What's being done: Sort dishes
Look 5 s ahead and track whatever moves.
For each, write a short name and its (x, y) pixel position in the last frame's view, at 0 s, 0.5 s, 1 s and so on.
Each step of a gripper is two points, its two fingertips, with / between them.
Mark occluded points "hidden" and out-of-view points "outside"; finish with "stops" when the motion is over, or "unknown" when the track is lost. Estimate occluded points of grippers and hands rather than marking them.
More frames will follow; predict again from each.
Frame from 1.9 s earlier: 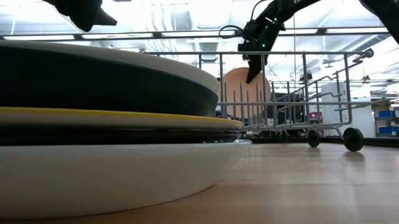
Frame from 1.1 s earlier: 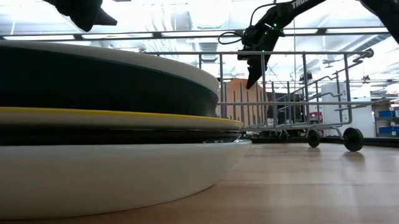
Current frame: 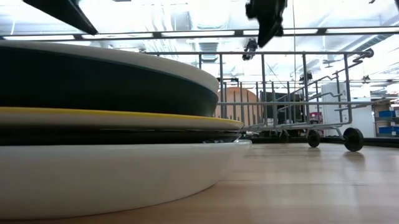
small white plate: (90, 73) (90, 73) (90, 73) (90, 73) (90, 73) (90, 73) (90, 73) (90, 73) hidden hidden (103, 59)
dark green plate: (87, 85) (87, 85) (87, 85) (87, 85) (87, 85) (87, 85) (87, 85) (87, 85) (91, 75) (97, 63) (90, 63)
robot's left gripper: (96, 33)/(89, 30) outside outside outside outside outside outside outside outside outside outside
robot's right gripper: (259, 45)/(260, 47) outside/(264, 1) outside outside outside (236, 33)/(252, 51) (205, 67)/(228, 85) (194, 91)/(218, 106) (192, 95)/(207, 103) (197, 100)/(197, 100) (181, 80)/(181, 80)

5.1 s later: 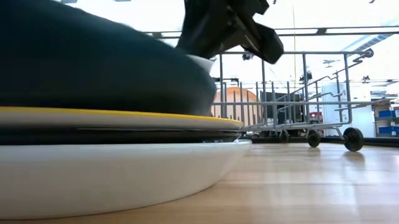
small white plate: (103, 59) (97, 57) (104, 22) (114, 1) (124, 0) (127, 0) (125, 0) (144, 1) (170, 1) (168, 1) (177, 0)
robot's right gripper: (175, 70)/(175, 70) (171, 59)/(171, 59) (168, 10)/(168, 10) outside outside outside outside outside outside outside outside

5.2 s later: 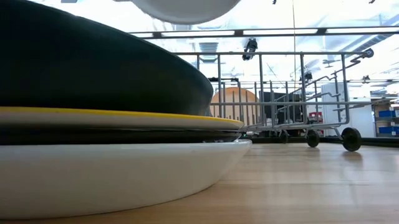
small white plate: (183, 0) (209, 0) (198, 0) (185, 27) (176, 42) (173, 50) (178, 58) (183, 72) (185, 81) (187, 88) (189, 98)
robot's left gripper: outside outside outside/(104, 2) (95, 19)/(97, 25) (94, 4)/(97, 11) stops
robot's right gripper: outside outside (217, 5)/(218, 6) (202, 33)/(203, 33) (192, 47)/(192, 48) (188, 53)/(189, 53) (193, 62)/(193, 62) (198, 72)/(198, 72) (199, 80)/(200, 80) (200, 86)/(201, 86) (199, 88)/(201, 88)

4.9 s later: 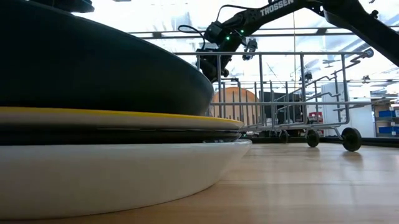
small white plate: (188, 96) (191, 103) (191, 104) (192, 105) (192, 106) (192, 106) (191, 106) (188, 108) (184, 109) stops
robot's left gripper: (93, 4)/(96, 10) (93, 4)/(96, 10) (93, 4)/(96, 10) (93, 4)/(96, 10) (93, 4)/(96, 10) (93, 4)/(96, 10) (93, 4)/(96, 10) (93, 4)/(95, 10) (93, 4)/(96, 10) (93, 2)/(96, 8) outside
robot's right gripper: (200, 88)/(201, 88) (200, 88)/(201, 88) (198, 86)/(199, 86) (196, 81)/(199, 81) (202, 69)/(206, 70) (215, 83)/(215, 83) (212, 89)/(212, 89) (202, 86)/(202, 86) (200, 79)/(200, 79) (218, 65)/(218, 65) (227, 40)/(227, 40)

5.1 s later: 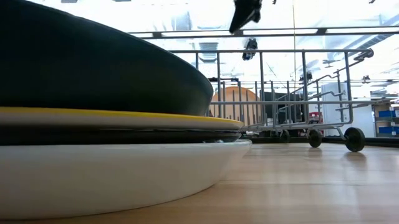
dark green plate: (82, 67) (82, 67) (82, 67) (82, 67) (82, 67) (82, 67) (82, 67) (82, 67) (82, 67) (83, 59) (84, 51)
robot's right gripper: (230, 33)/(230, 33) (256, 8)/(256, 8) outside outside (238, 23)/(239, 27) (205, 44)/(222, 72) (183, 70)/(209, 100) (184, 89)/(210, 113) (182, 101)/(203, 118) (180, 117)/(190, 125) (173, 79)/(173, 80)

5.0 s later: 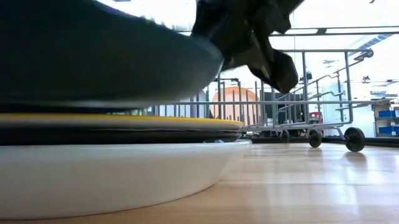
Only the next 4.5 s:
dark green plate: (84, 51) (139, 9) hidden hidden hidden (252, 33) (233, 39) (225, 42) (221, 40) (224, 47)
robot's right gripper: (173, 79)/(173, 80) (208, 22)/(208, 22) outside outside outside (263, 11)/(263, 11) (241, 21)/(241, 21) (234, 29)/(234, 29) (227, 34)/(227, 34) (233, 44)/(233, 44)

